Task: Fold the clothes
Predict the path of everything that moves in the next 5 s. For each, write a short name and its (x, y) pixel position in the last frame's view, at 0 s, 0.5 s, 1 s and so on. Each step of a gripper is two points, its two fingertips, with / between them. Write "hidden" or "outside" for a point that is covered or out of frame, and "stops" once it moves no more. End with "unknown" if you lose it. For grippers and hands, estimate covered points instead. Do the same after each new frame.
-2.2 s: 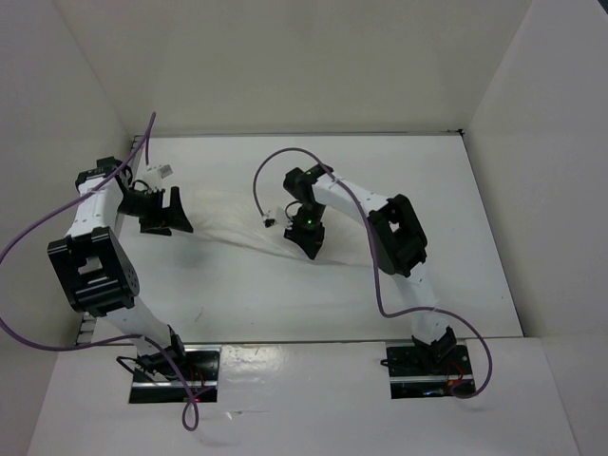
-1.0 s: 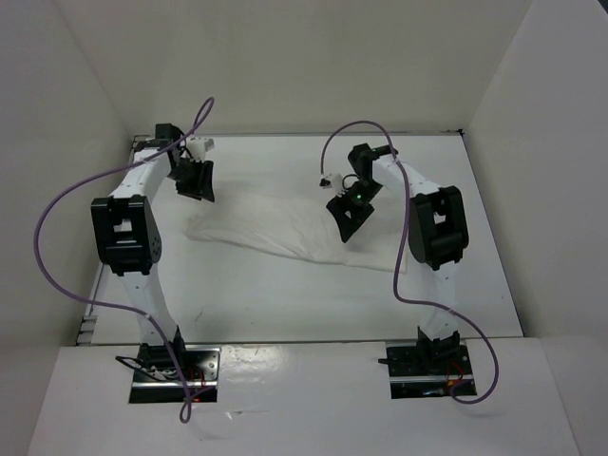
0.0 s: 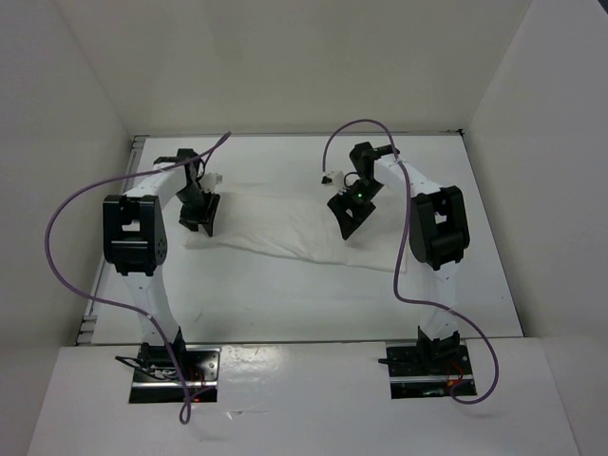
robot's left gripper: (199, 233)/(212, 235) (193, 259)/(206, 260) (201, 225)/(213, 226) (223, 227)/(234, 228) (224, 242)/(234, 244) (219, 252)/(230, 255) (218, 243)/(233, 247) (221, 228)/(243, 232) (222, 227)/(245, 231) stops
robot's right gripper: (344, 238)/(354, 228) (342, 234)/(352, 223) (342, 234)/(352, 223) (344, 237)/(355, 226) (344, 237)/(356, 226) (344, 237)/(356, 226) (354, 228)/(369, 218) (370, 232)/(394, 225) (373, 247)/(398, 241) (385, 231)/(412, 226) (395, 215)/(421, 210)

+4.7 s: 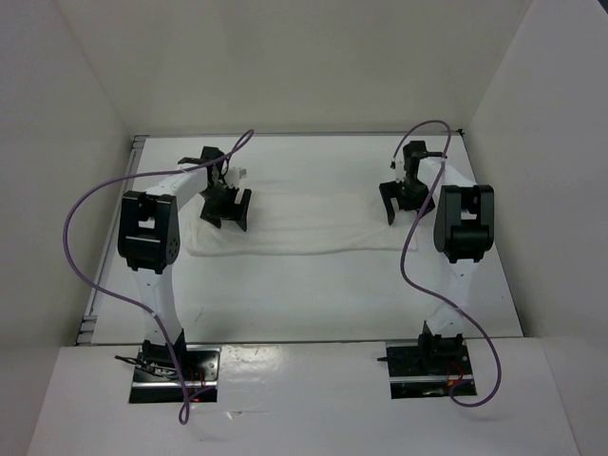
robot's left gripper: (222, 227)/(245, 229) (213, 221)/(237, 222) (207, 236)/(232, 238) (207, 239)/(231, 242) (205, 240)/(230, 244) (198, 244)/(222, 246) (177, 258)/(201, 262) (173, 222)/(197, 223) (196, 228)/(214, 223) (203, 228)/(217, 224) (195, 225)/(216, 224)
robot's right gripper: (391, 223)/(418, 218) (398, 208)/(425, 202) (377, 197)/(403, 188) (372, 216)/(397, 208) (376, 217)/(401, 210) (378, 216)/(403, 209) (379, 216)/(404, 209) (382, 211)/(407, 204) (386, 211)/(412, 203) stops

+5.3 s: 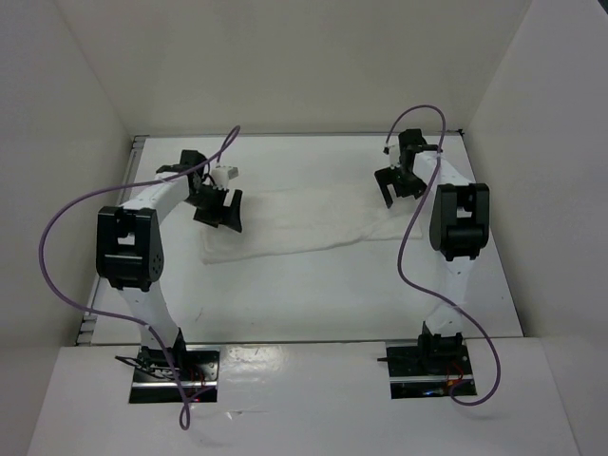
robot's left gripper: (219, 226)/(240, 230) (220, 233)/(242, 236) (220, 233)/(242, 235) (214, 226)/(236, 227) (197, 225)/(219, 223) (196, 210)/(218, 209) (201, 202)/(218, 201) (205, 198)/(222, 197) stops
robot's right gripper: (389, 206)/(414, 198) (385, 208)/(410, 199) (387, 208)/(413, 199) (390, 207)/(415, 199) (373, 206)/(398, 195) (385, 203)/(410, 193) (393, 193)/(413, 188) (407, 181)/(428, 178) (404, 189)/(424, 187) (401, 186)/(420, 184) (398, 187)/(412, 185)

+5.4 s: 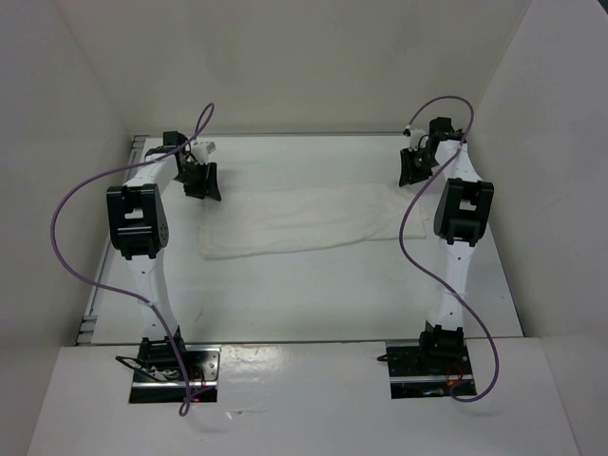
white cloth: (309, 219) (309, 219) (308, 205) (307, 175) (311, 153) (307, 223) (296, 259) (296, 264) (290, 277) stops
robot's left gripper: (210, 199)/(222, 200) (218, 202)/(218, 202) (215, 184)/(215, 184) (210, 144)/(210, 144) (196, 121)/(196, 121) (197, 231)/(197, 231) (183, 236)/(183, 236) (186, 240)/(186, 240) (185, 265)/(185, 265) (182, 278)/(182, 278) (199, 289)/(199, 289)
robot's right gripper: (398, 186)/(404, 185) (400, 186)/(400, 186) (402, 176)/(402, 176) (407, 153)/(407, 153) (424, 116)/(424, 116) (415, 197)/(415, 197) (418, 238)/(418, 238) (417, 239)/(417, 239) (401, 280)/(401, 280) (392, 277)/(392, 277) (391, 288)/(391, 288)

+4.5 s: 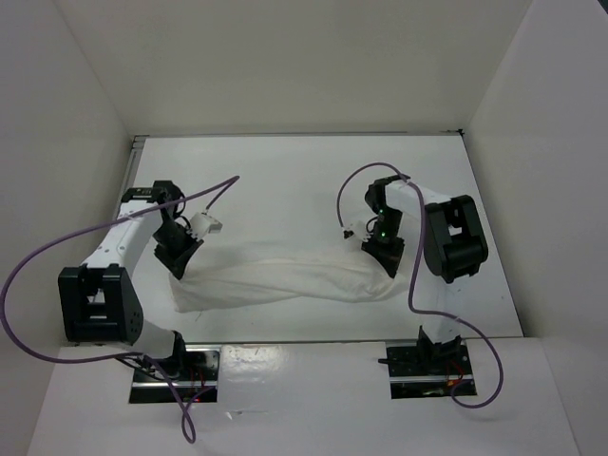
white cloth: (288, 280) (290, 281) (291, 273) (296, 238) (302, 204) (308, 183) (315, 190) (320, 195) (326, 199) (330, 203) (330, 203)
robot's left gripper: (181, 277)/(181, 277) (199, 288)/(199, 288) (202, 293)/(202, 293) (213, 253)/(213, 253) (228, 181)/(228, 181) (221, 181)/(221, 181) (215, 220)/(216, 221) (195, 246)/(196, 246) (195, 233)/(202, 234) (228, 191)/(235, 192) (244, 208)/(251, 209)
robot's right gripper: (392, 277)/(392, 277) (391, 288)/(391, 288) (386, 276)/(386, 276) (386, 247)/(386, 247) (393, 196)/(393, 196) (398, 193)/(398, 193) (406, 207)/(406, 207) (425, 220)/(425, 220) (422, 223)/(441, 214) (413, 192)/(439, 185) (401, 212)/(426, 206)

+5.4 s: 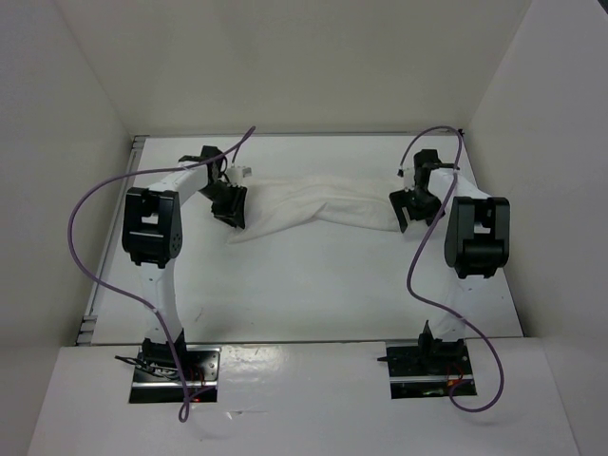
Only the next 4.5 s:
robot's left gripper: (237, 226)/(244, 227) (237, 221)/(244, 222) (247, 222)/(254, 223) (244, 237)/(250, 238) (222, 232)/(228, 233) (214, 214)/(219, 216) (257, 193)/(262, 195) (258, 203)/(263, 204) (254, 210)/(260, 212) (245, 210)/(251, 211)
robot's right gripper: (403, 231)/(428, 224) (405, 222)/(429, 216) (405, 206)/(430, 201) (405, 225)/(430, 219) (420, 225)/(446, 218) (419, 210)/(445, 202) (396, 191)/(422, 184) (395, 205)/(420, 200) (394, 190)/(419, 186) (395, 187)/(419, 183)

